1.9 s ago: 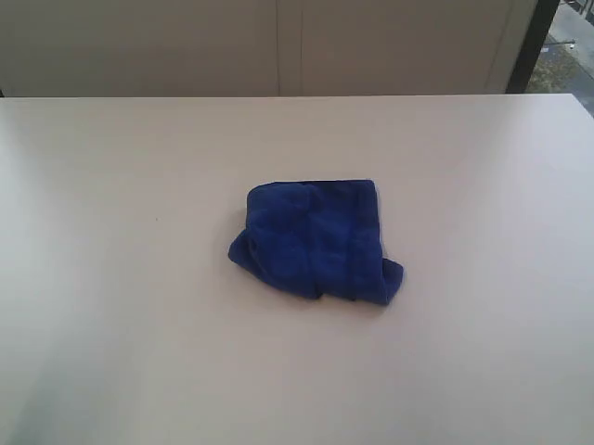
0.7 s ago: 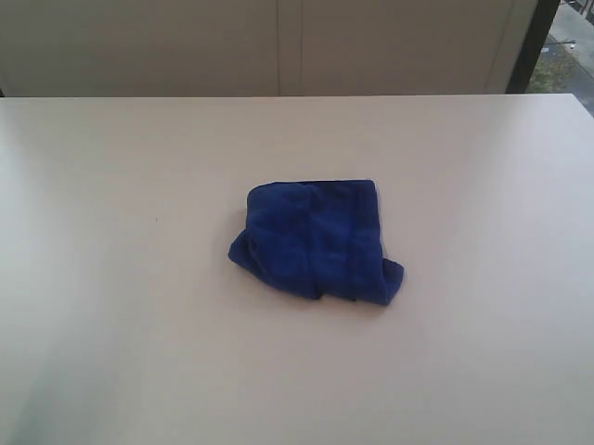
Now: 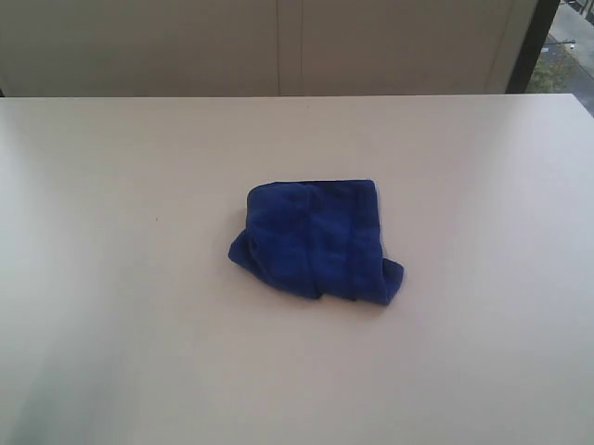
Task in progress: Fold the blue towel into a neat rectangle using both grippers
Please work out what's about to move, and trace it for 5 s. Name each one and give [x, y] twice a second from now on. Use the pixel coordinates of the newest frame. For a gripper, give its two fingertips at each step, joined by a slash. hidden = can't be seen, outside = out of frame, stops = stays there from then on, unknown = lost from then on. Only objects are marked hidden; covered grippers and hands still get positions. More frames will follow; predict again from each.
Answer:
robot's right gripper: outside [506, 116]/[506, 116] [357, 177]/[363, 177] [342, 186]/[361, 186] [346, 195]/[352, 196] [346, 179]/[347, 179] [361, 231]/[362, 230] [349, 235]/[350, 235] [343, 237]/[344, 237] stops

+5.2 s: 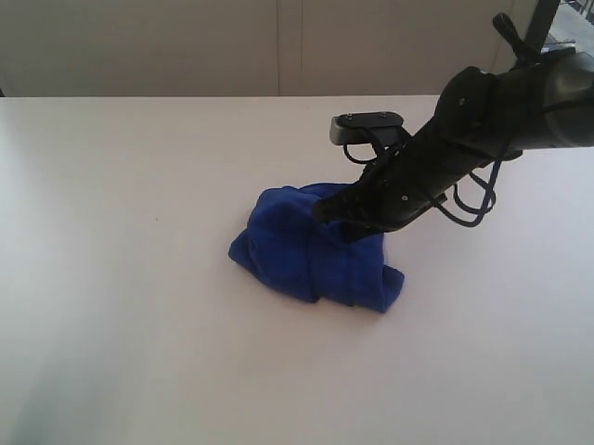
robot's left gripper: outside outside outside [75, 193]/[78, 193] [277, 177]/[279, 178] [315, 201]/[317, 201] [331, 185]/[334, 186] [319, 192]/[322, 193] [318, 200]/[346, 210] [316, 204]/[349, 217] [324, 214]/[330, 217]
robot's right gripper: [343, 236]/[344, 236] [343, 237]/[344, 237] [343, 230]/[344, 230] [366, 218]/[367, 218] [368, 212]/[369, 213] [383, 217]/[384, 217] [383, 221]/[384, 222] [383, 221]/[384, 222] [384, 222]/[385, 222] [390, 227]/[391, 227] [397, 225]/[397, 225]

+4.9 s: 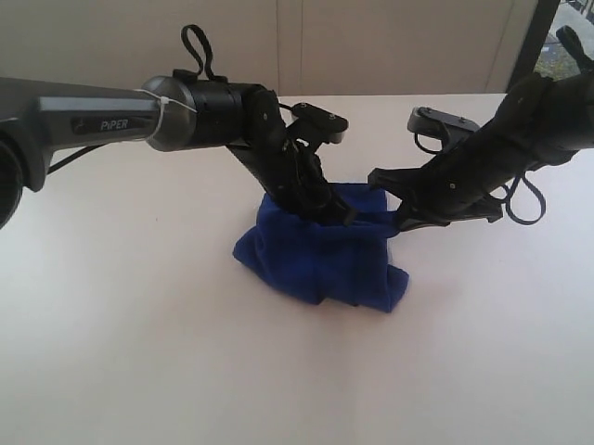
blue towel: [322, 244] [322, 244] [322, 242] [319, 229] [316, 215] [314, 202] [310, 236] [306, 271] [311, 366] [290, 320] [309, 318]
robot's left gripper: [320, 212]/[337, 221] [327, 202]/[331, 204] [321, 183]/[325, 185] [281, 234]/[285, 236] [280, 192]/[285, 194] [255, 84]/[260, 86] [126, 51]/[133, 53] outside outside outside [65, 166]/[71, 167]
robot's right gripper: [397, 225]/[398, 225] [396, 225]/[397, 225] [394, 223]/[395, 224] [398, 225]/[398, 225] [403, 204]/[403, 205] [441, 136]/[442, 136] [537, 85]/[538, 85] outside outside [510, 192]/[511, 192] [487, 192]/[488, 192]

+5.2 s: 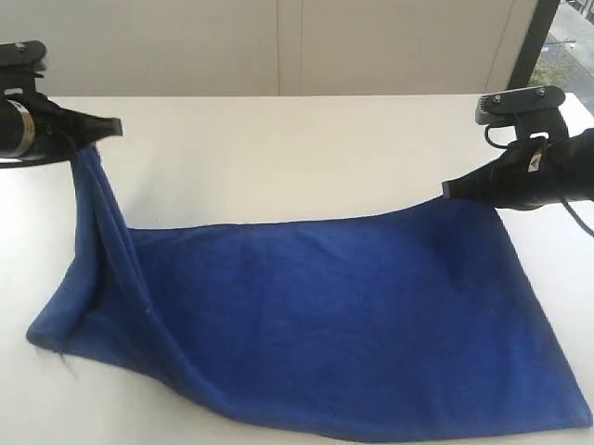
blue towel: [317, 317] [320, 308] [318, 290] [315, 273] [312, 262] stops
robot's left gripper: [82, 142]/[88, 141] [64, 181]/[69, 180] [63, 174]/[68, 173] [63, 192]/[67, 191] [60, 174]/[67, 173] [43, 153]/[83, 148] [115, 94]/[117, 93] outside [27, 46]/[30, 48] outside [102, 74]/[104, 74]
robot's right gripper: [484, 189]/[485, 189] [483, 188]/[484, 188] [503, 171]/[504, 171] [512, 183]/[513, 183] [511, 172]/[512, 172] [501, 176]/[543, 173] [545, 166]/[569, 167] [547, 155]/[571, 159] [547, 156]/[571, 159] [548, 163]/[572, 166] [548, 165]/[572, 167]

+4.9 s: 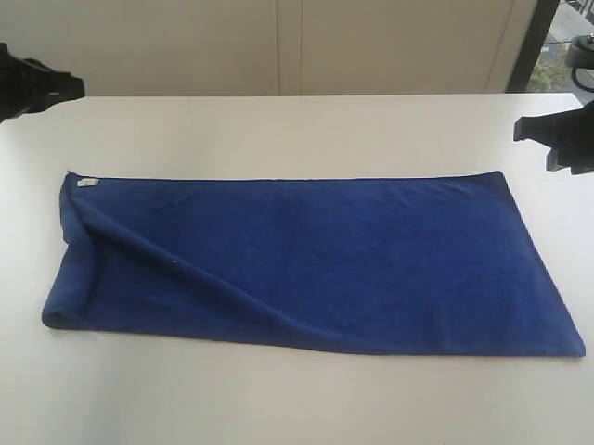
robot's left gripper: [81, 90]/[84, 90] [91, 65]/[93, 68] outside [43, 22]/[46, 22] outside outside outside [10, 31]/[14, 29] [27, 57]/[32, 58] [29, 38]/[33, 39] [27, 4]/[32, 5]

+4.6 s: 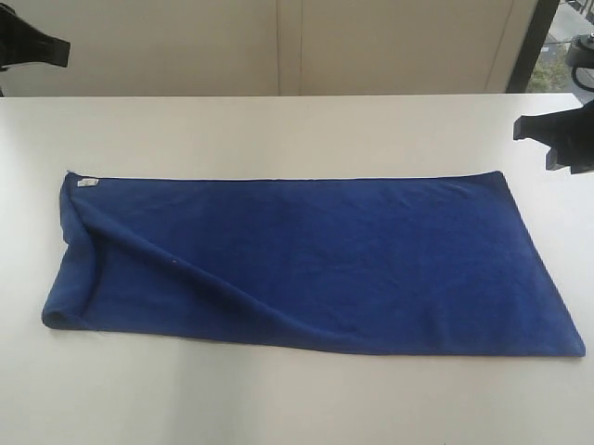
blue towel: [312, 264] [312, 264] [312, 264] [312, 264] [312, 264] [312, 264] [307, 265] [300, 265] [297, 266] stops
robot's left gripper: [29, 25]/[33, 26] outside/[31, 1] [28, 11]/[32, 12] [82, 160]/[85, 160] [109, 259]/[113, 259] [99, 286]/[102, 287] [97, 297]/[100, 298] [71, 301]/[75, 302] [64, 318]/[67, 318] [54, 302]/[58, 302] [5, 315]/[8, 317]
robot's right gripper: [547, 164]/[571, 167] [547, 148]/[571, 151] [543, 161]/[546, 161] [493, 177]/[493, 177] [462, 211]/[463, 211] [470, 245]/[471, 245] [470, 251]/[470, 251] [470, 251]/[470, 251] [470, 263]/[470, 263] stops

